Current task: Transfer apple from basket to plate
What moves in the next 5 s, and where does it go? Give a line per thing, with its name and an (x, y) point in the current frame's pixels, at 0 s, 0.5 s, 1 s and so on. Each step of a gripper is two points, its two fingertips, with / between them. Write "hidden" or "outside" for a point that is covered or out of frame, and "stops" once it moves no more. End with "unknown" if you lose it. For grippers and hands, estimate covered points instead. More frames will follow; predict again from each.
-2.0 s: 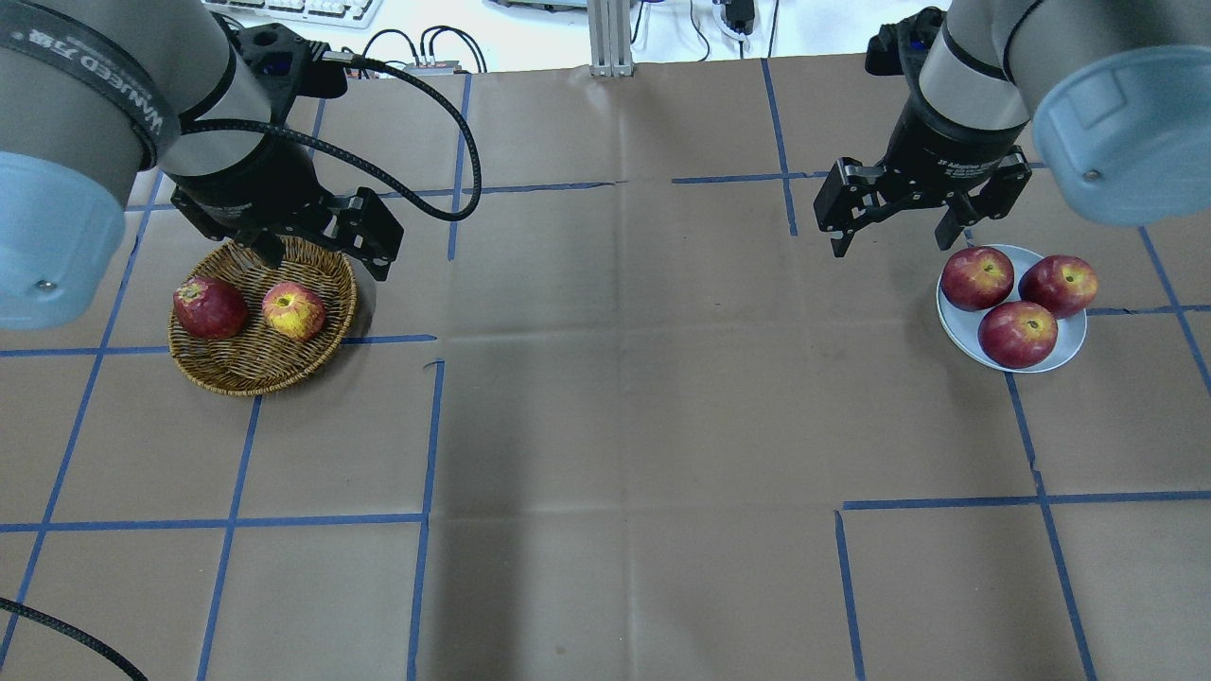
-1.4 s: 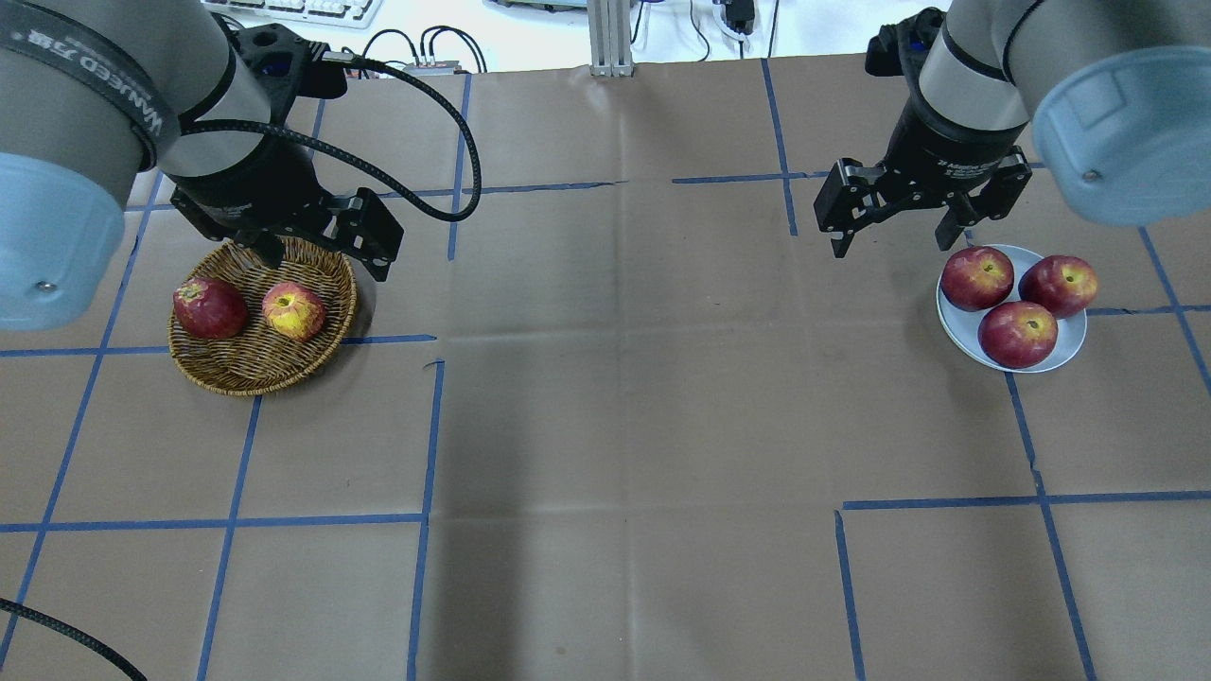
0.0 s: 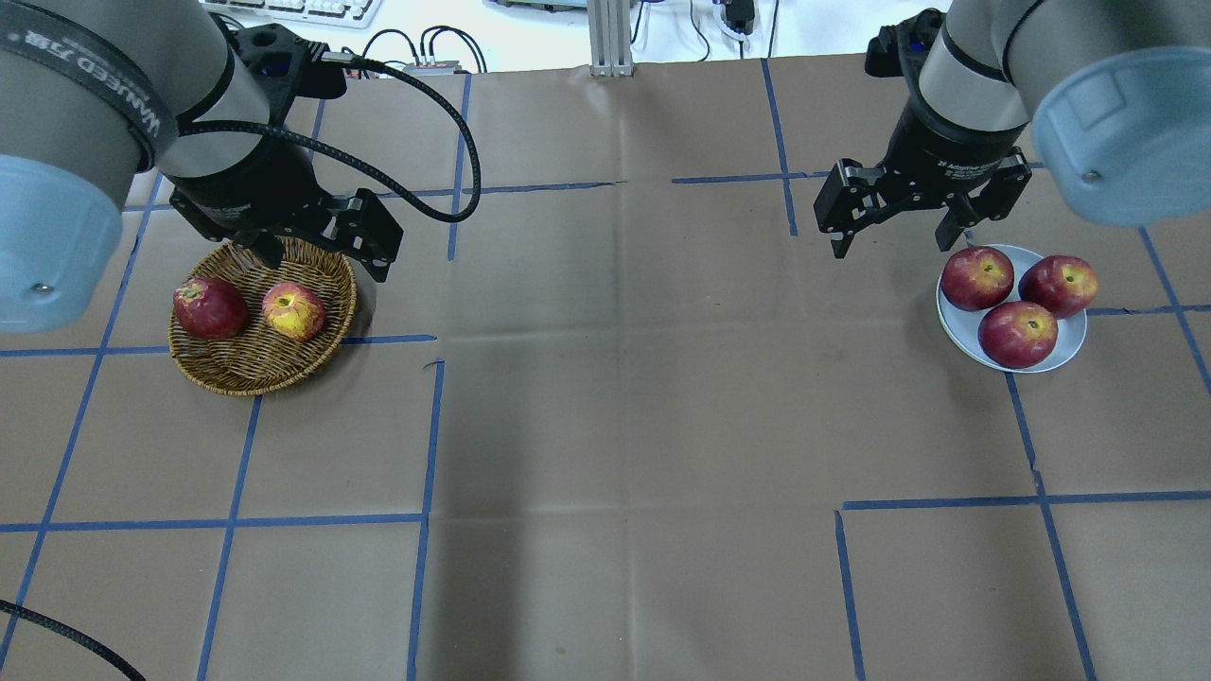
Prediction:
red-yellow apple: (291, 310) (291, 310) (291, 310) (291, 310) (291, 310) (291, 310) (291, 310) (291, 309) (291, 305) (336, 296) (464, 278)
robot's left gripper: (286, 261)/(382, 273) (287, 261)/(382, 273) (287, 261)/(382, 272) (285, 272)/(376, 288) (259, 304)/(332, 326) (238, 286)/(301, 307) (255, 276)/(312, 297) (273, 292)/(326, 310) (290, 308)/(330, 321) (300, 286)/(332, 296) (421, 254)/(457, 261)

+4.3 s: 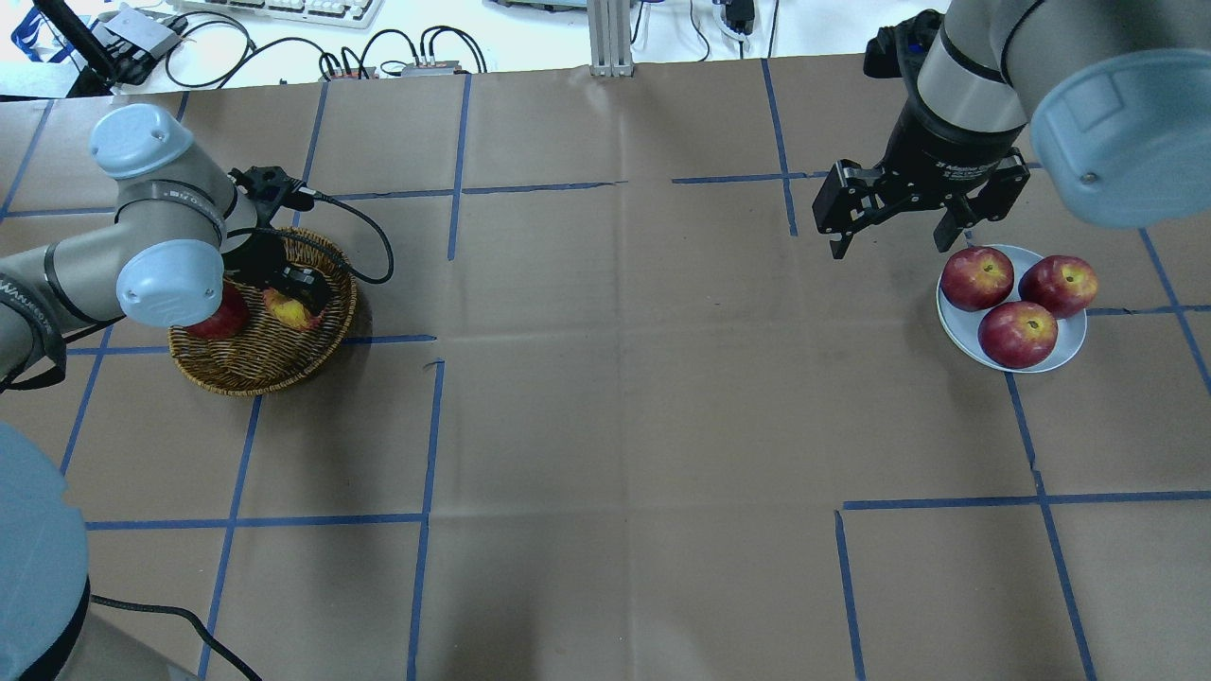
red-yellow apple: (291, 303) (419, 285) (541, 281) (619, 306) stops
robot's left gripper: (293, 300)/(324, 310) (365, 259)/(400, 267) (526, 273)/(563, 279) (601, 300)/(636, 306) (609, 311)/(645, 318) (593, 290)/(658, 302) (506, 240)/(583, 253) (319, 243)/(415, 259) (262, 249)/(360, 265) (268, 261)/(363, 276) (266, 264)/(361, 279)
robot's right gripper: (840, 250)/(935, 244) (840, 250)/(935, 244) (839, 250)/(935, 244) (840, 249)/(936, 244) (840, 249)/(936, 244) (841, 249)/(936, 244) (840, 249)/(936, 243) (840, 246)/(935, 240) (755, 228)/(848, 224) (628, 241)/(710, 240) (584, 278)/(657, 277)

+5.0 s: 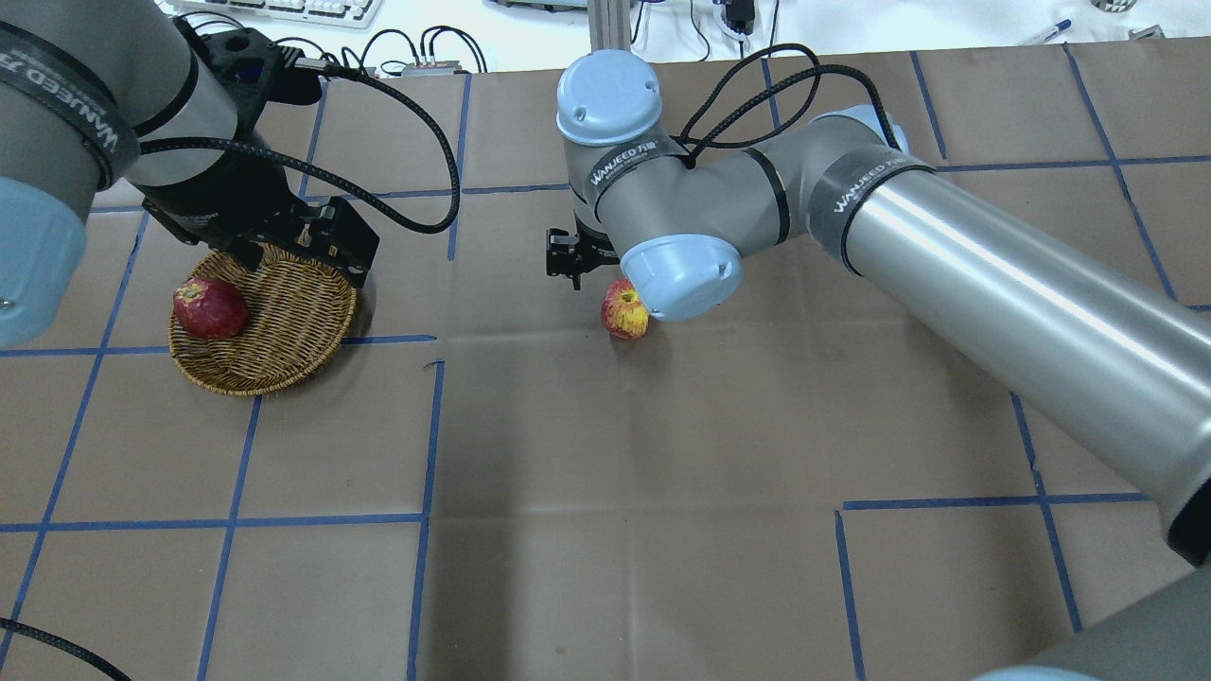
red-yellow apple: (626, 310) (626, 310) (626, 310) (627, 295) (670, 257) (817, 230) (1036, 261) (1053, 272) (1066, 282) (1061, 282) (1047, 276)
robot's right gripper: (584, 279)/(657, 278) (591, 300)/(659, 299) (596, 310)/(659, 309) (609, 303)/(649, 303) (644, 253)/(685, 252) (840, 211)/(884, 206) (999, 268)/(1041, 260) (1035, 284)/(1075, 275) (1029, 285)/(1068, 277) (1021, 284)/(1063, 275) (1020, 266)/(1089, 251)

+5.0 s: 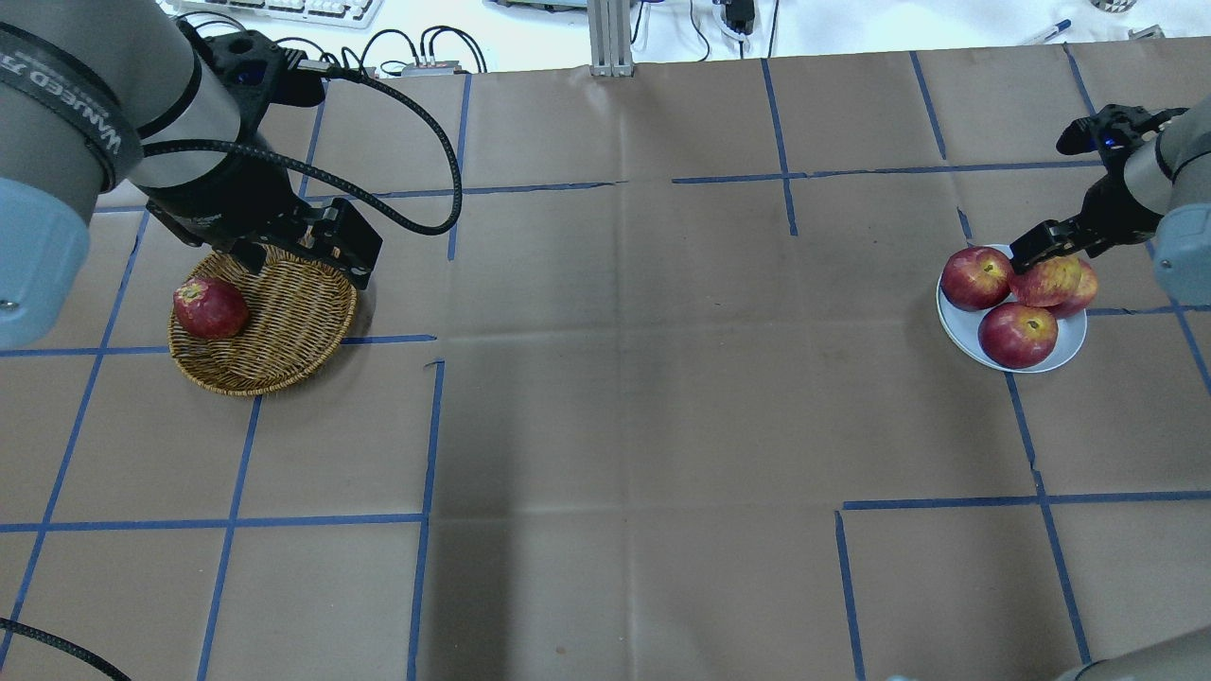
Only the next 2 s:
robot's right gripper: (1021, 264)/(1090, 249) (1015, 208)/(1091, 192) (964, 181)/(1054, 176) (858, 206)/(957, 203) (825, 222)/(923, 218)

